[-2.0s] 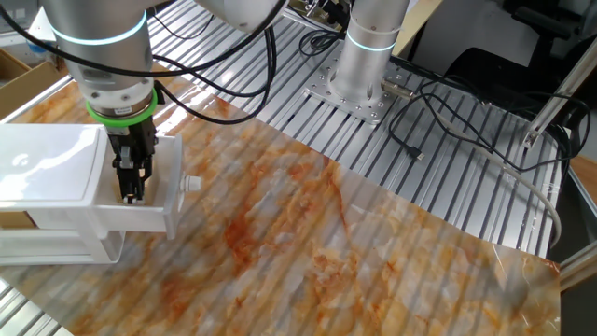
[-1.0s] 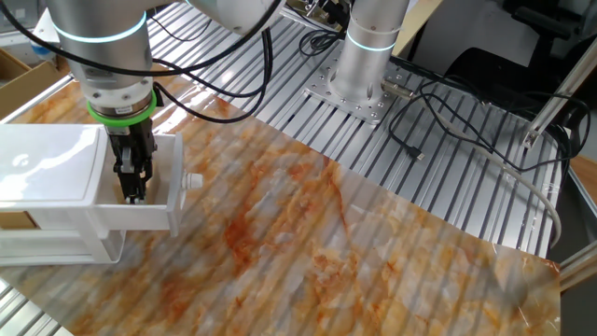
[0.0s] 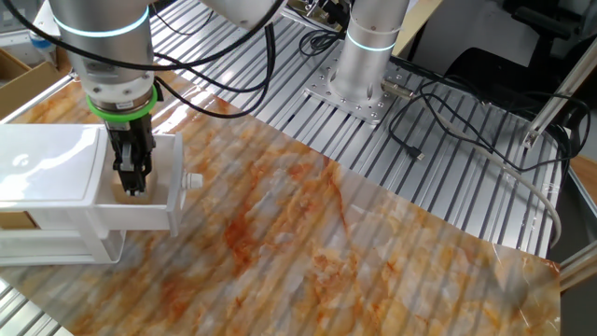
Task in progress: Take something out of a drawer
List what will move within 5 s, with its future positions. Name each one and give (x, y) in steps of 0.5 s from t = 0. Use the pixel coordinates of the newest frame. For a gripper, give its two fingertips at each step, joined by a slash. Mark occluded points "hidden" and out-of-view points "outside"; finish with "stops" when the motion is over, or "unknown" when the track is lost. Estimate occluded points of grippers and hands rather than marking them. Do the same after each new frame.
wooden block: (135, 186) (133, 175) (144, 161) (152, 153) (162, 149) (172, 145) (167, 146) (154, 152) (151, 153) (157, 151) (162, 149)
gripper: (138, 192)/(143, 166) (141, 180)/(146, 154) (151, 167)/(156, 141) (162, 154)/(167, 127) (173, 145)/(178, 118) (185, 147)/(187, 121) (181, 151)/(182, 124) (156, 164)/(158, 136) (162, 158)/(164, 130) (172, 154)/(173, 126) (171, 154)/(170, 127)

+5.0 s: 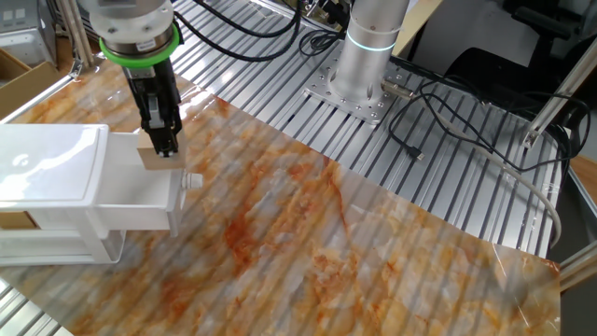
wooden block: (162, 149) (163, 149) (164, 149) (164, 149) (188, 150) (221, 158) (238, 167) (246, 181) (249, 191) (248, 197) (248, 203)
gripper: (171, 154)/(170, 127) (175, 153)/(169, 127) (179, 152)/(165, 128) (181, 151)/(162, 130) (216, 151)/(195, 130) (243, 161)/(220, 140) (262, 172)/(238, 154) (268, 183)/(244, 165) (268, 193)/(245, 176) (268, 200)/(245, 183) (265, 206)/(243, 190)

